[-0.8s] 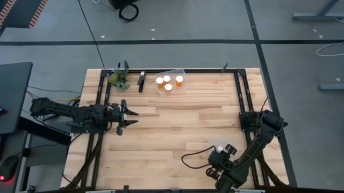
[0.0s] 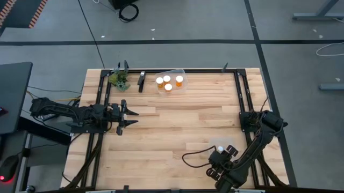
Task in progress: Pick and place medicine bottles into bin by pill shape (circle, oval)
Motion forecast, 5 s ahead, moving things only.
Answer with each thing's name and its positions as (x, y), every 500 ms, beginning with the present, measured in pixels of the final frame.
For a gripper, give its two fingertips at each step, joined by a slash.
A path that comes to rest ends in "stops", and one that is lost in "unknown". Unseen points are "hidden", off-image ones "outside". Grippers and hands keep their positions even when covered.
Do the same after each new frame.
robot's right gripper: (215, 160)/(219, 155) (213, 157)/(218, 151) (211, 146)/(215, 139) (217, 127)/(220, 121) (220, 116)/(222, 112) (221, 112)/(222, 111) (225, 106)/(225, 106) (229, 99)/(229, 99) (227, 115)/(227, 115) (225, 115)/(225, 115) (228, 111)/(228, 111)

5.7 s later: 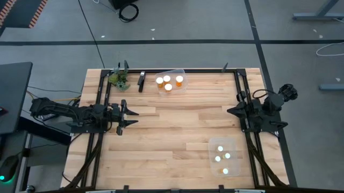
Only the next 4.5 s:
robot's right gripper: (227, 111)/(227, 111) (221, 109)/(221, 109) (216, 104)/(216, 104) (213, 106)/(213, 106) stops

